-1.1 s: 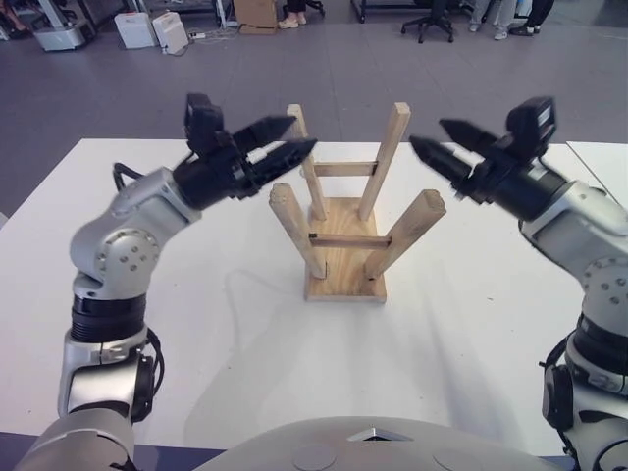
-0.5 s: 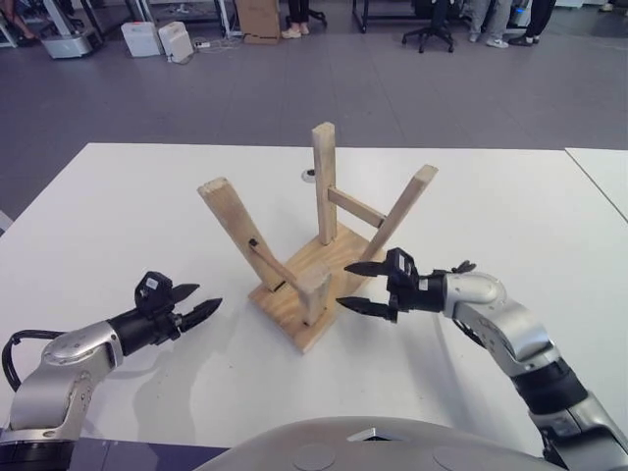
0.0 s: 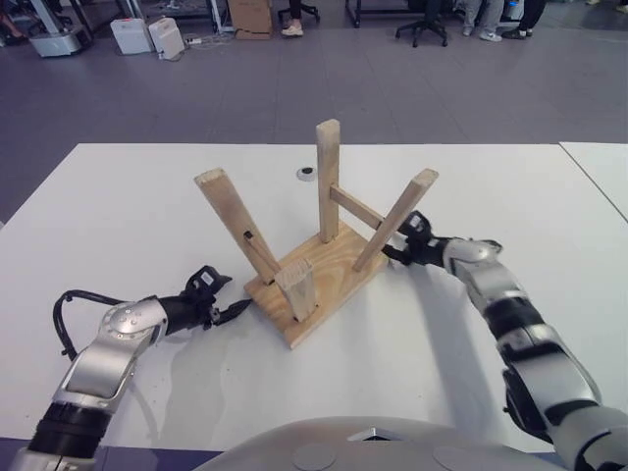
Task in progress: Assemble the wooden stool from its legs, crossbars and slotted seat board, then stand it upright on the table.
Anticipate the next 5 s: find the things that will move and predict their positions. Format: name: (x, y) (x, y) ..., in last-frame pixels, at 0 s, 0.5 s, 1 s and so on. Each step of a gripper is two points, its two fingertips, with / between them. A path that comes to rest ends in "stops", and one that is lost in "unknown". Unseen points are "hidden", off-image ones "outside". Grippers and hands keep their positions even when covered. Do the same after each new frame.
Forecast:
wooden stool: (314, 245) (325, 245) (341, 235) (353, 231) (352, 234) (349, 235) (345, 214) (356, 222) (358, 230) (356, 235) (354, 240)
left gripper: (252, 299)/(233, 279) (248, 269)/(230, 257) (260, 260)/(236, 249) (268, 256)/(239, 244) (278, 276)/(263, 251) (288, 293)/(281, 260) (281, 255)/(275, 233) (268, 222)/(266, 223) (237, 208)/(226, 211) (202, 196)/(179, 198) (168, 184)/(132, 185)
right gripper: (378, 246)/(389, 225) (406, 280)/(420, 258) (418, 258)/(441, 243) (428, 245)/(458, 234) (416, 271)/(437, 248) (404, 289)/(419, 260) (411, 248)/(421, 228) (449, 218)/(450, 219) (457, 210)/(464, 213) (456, 206)/(472, 206) (454, 202)/(480, 199)

